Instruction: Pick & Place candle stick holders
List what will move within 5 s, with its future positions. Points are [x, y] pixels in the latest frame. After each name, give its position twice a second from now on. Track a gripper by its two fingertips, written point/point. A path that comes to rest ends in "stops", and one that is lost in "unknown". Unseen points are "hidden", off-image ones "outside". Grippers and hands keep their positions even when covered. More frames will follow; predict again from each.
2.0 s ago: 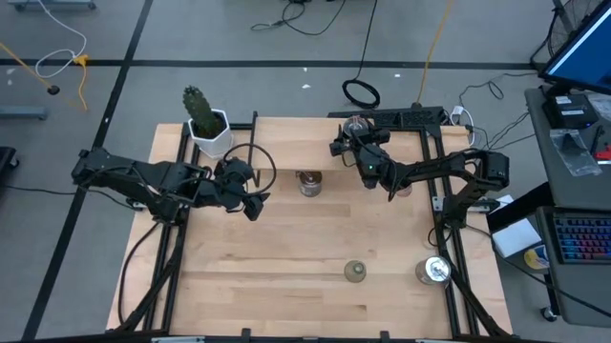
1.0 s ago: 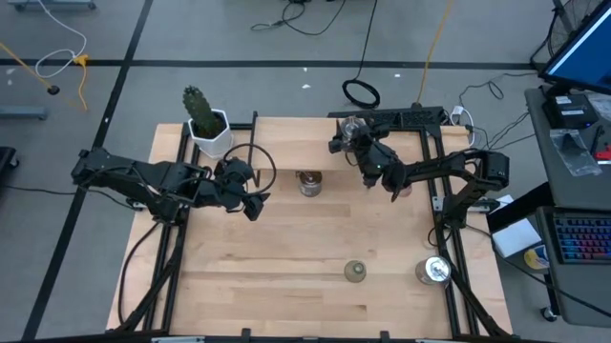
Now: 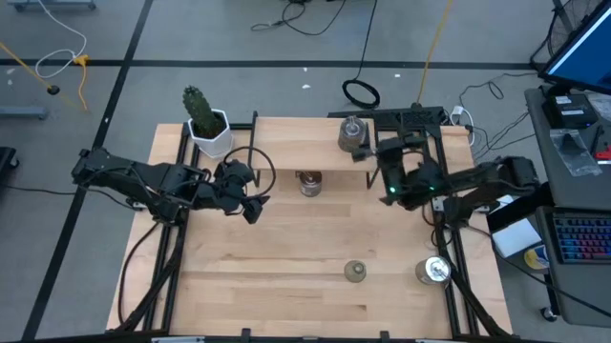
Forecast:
robot's left gripper: [257, 178]/[272, 197] [269, 180]/[283, 198] [290, 199]/[303, 219] [301, 206]/[314, 226] [305, 199]/[319, 219] [294, 187]/[312, 202] [297, 188]/[315, 202] [298, 184]/[315, 197] [302, 183]/[318, 196] stops
robot's right gripper: [368, 123]/[393, 118] [375, 151]/[391, 143] [380, 165]/[384, 161] [379, 174]/[379, 174] stops

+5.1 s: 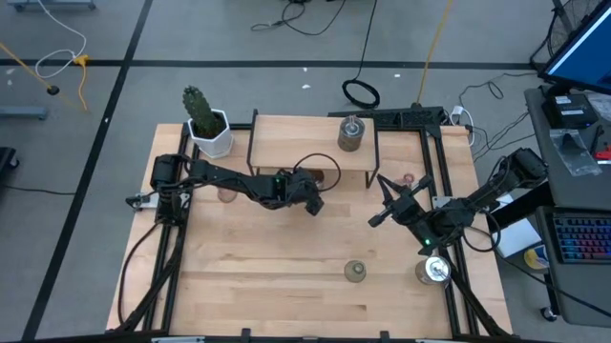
robot's left gripper: [302, 181]/[318, 195] [307, 180]/[324, 193] [308, 183]/[324, 196] [307, 187]/[325, 198] [306, 189]/[324, 195] [303, 194]/[322, 192] [299, 189]/[318, 184] [297, 190]/[316, 184] [298, 189]/[315, 184] [302, 187]/[313, 184] [309, 185]/[313, 184]

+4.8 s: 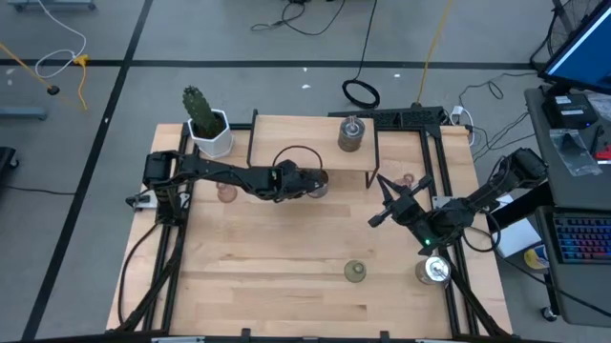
glass candle holder jar with metal lid: [316, 184] [322, 186] [327, 189] [329, 198] [331, 206] [330, 198] [327, 182] [325, 166] stops
robot's left gripper: [306, 186]/[314, 184] [311, 185]/[312, 184] [314, 184]/[314, 184] [316, 194]/[317, 194] [317, 200]/[317, 200] [312, 188]/[312, 188] [310, 166]/[310, 166] [305, 157]/[305, 157] stops
robot's right gripper: [378, 175]/[378, 175] [378, 175]/[378, 175] [378, 175]/[378, 175] [378, 175]/[378, 175] [375, 176]/[375, 176] [370, 180]/[372, 179] [355, 190]/[365, 178] [344, 184]/[360, 164] [333, 184]/[346, 161] [326, 181]/[336, 158] [325, 176]/[335, 152]

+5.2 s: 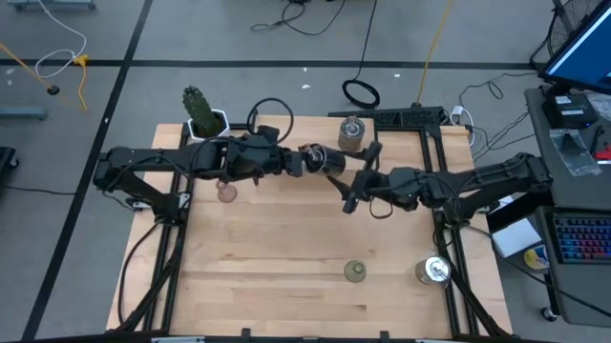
robot's left gripper: [306, 153]/[306, 153] [306, 153]/[306, 153] [306, 153]/[306, 153] [306, 153]/[306, 153] [307, 153]/[307, 153] [309, 155]/[309, 155] [309, 156]/[309, 156] [316, 158]/[316, 158] [316, 159]/[316, 159] [315, 160]/[317, 161] [290, 159]/[296, 164]
robot's right gripper: [327, 175]/[337, 151] [332, 179]/[342, 156] [337, 169]/[351, 148] [337, 170]/[354, 144] [330, 187]/[342, 158] [329, 180]/[343, 151] [322, 179]/[334, 149] [322, 176]/[332, 148] [318, 175]/[327, 150] [320, 170]/[331, 146] [324, 164]/[338, 142]

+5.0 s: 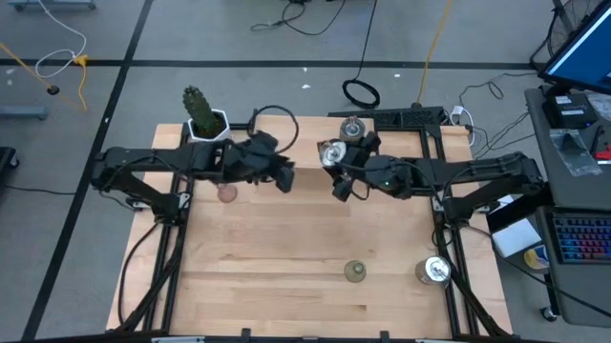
glass candle holder jar with metal lid: [336, 157] [334, 153] [317, 152] [318, 150] [318, 148] [318, 147] [317, 148] [317, 147] [319, 145] [321, 144] [324, 143]
robot's left gripper: [290, 159]/[296, 164] [259, 163]/[266, 167] [250, 173]/[255, 177] stops
robot's right gripper: [324, 164]/[338, 142] [319, 154]/[337, 139] [302, 148]/[323, 139] [304, 146]/[324, 139] [304, 147]/[325, 140] [304, 143]/[324, 136] [302, 143]/[323, 135] [302, 142]/[324, 132] [303, 137]/[325, 127] stops

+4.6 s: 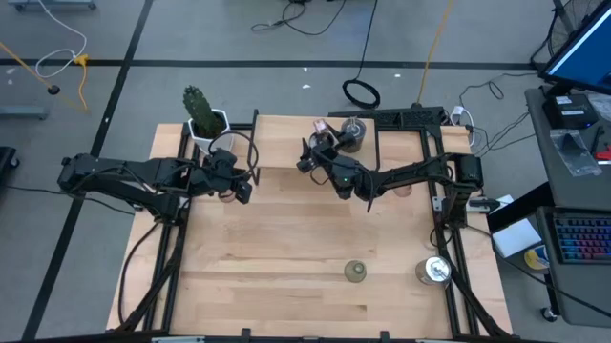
glass candle holder jar with metal lid: [322, 144] [325, 143] [328, 142] [331, 140] stops
robot's right gripper: [305, 135]/[327, 123] [307, 137]/[325, 122] [312, 130]/[326, 117] [309, 132]/[324, 118] [309, 155]/[323, 143] [317, 161]/[318, 161] [320, 162]/[320, 162] [327, 159]/[327, 159] [329, 150]/[329, 150] [330, 145]/[330, 145] [331, 143]/[331, 143]

